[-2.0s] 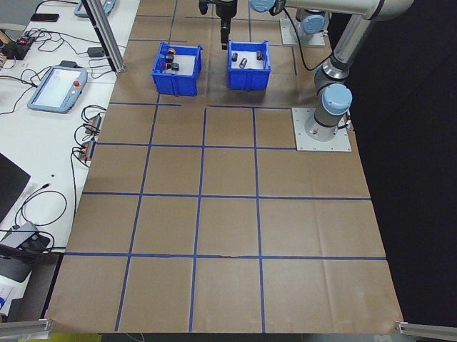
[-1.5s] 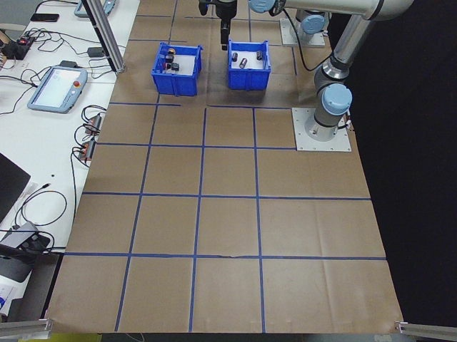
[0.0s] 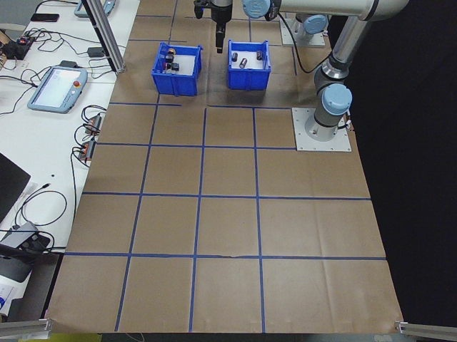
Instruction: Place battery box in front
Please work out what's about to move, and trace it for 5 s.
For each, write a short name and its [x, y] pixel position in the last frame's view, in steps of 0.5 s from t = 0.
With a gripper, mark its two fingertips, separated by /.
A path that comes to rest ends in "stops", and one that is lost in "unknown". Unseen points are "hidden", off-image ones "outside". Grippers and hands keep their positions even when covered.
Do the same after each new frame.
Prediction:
blue bin with batteries: [248, 66] [248, 66] [248, 66] [248, 66] [248, 66] [248, 66] [248, 66] [248, 66] [245, 65] [242, 65] [231, 65]
blue bin with push buttons: [177, 69] [177, 69] [177, 69] [177, 69] [177, 69] [177, 69] [177, 69] [177, 69] [173, 54] [169, 40] [169, 25]
left gripper: outside outside outside [186, 29]/[205, 32] [188, 45]/[206, 48] [189, 61]/[208, 63] [191, 65]/[205, 66] [193, 64]/[201, 65] [190, 48]/[196, 49] [187, 32]/[191, 33] outside
right gripper: [219, 53]/[220, 48] [230, 53]/[236, 52] [241, 52]/[253, 55] [251, 52]/[268, 59] [253, 54]/[270, 61] [256, 57]/[272, 63] [256, 58]/[271, 64] [255, 59]/[269, 65] [256, 59]/[266, 63] [257, 59]/[263, 61] [249, 59]/[253, 60]

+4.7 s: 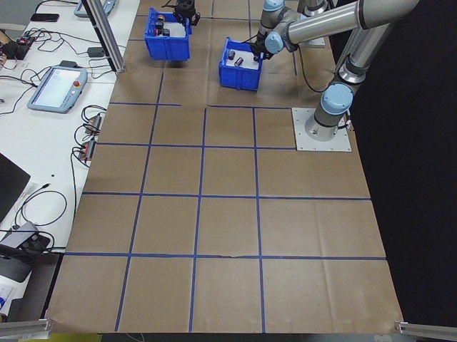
blue bin with batteries: [241, 65] [227, 64] [214, 64] [195, 61] [180, 59] [179, 61] stops
blue bin with push buttons: [168, 36] [170, 20] [173, 5] [188, 4] [202, 4] [214, 7] [225, 9] [233, 14] [235, 24] [237, 33] [238, 43]
left gripper: [186, 27]/[190, 28] outside outside outside outside outside outside outside outside outside [254, 33]/[259, 33]
right gripper: [258, 59]/[262, 61] [245, 59]/[249, 60] [233, 58]/[237, 59] [212, 56]/[217, 57] [195, 54]/[202, 55] [195, 50]/[206, 52] [194, 46]/[210, 49] [196, 43]/[214, 46] [203, 42]/[214, 42] [210, 41]/[215, 38] [215, 42]/[216, 37]

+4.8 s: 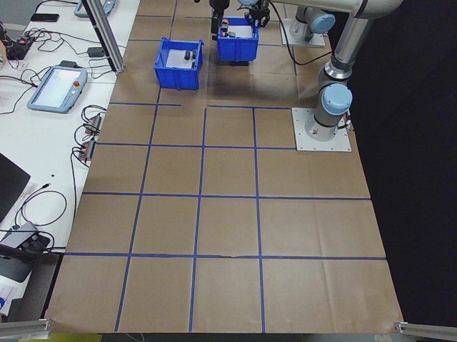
blue bin with push buttons: [238, 39] [238, 49] [239, 59] stops
left gripper: [254, 29]/[258, 29] [255, 39]/[259, 39] [255, 49]/[260, 49] [250, 40]/[259, 40] [245, 30]/[259, 32] [241, 24]/[258, 26] outside outside outside outside outside
right gripper: [214, 41]/[216, 36] [215, 44]/[216, 39] [216, 47]/[216, 42] [218, 51]/[219, 46] [221, 56]/[222, 50] stops

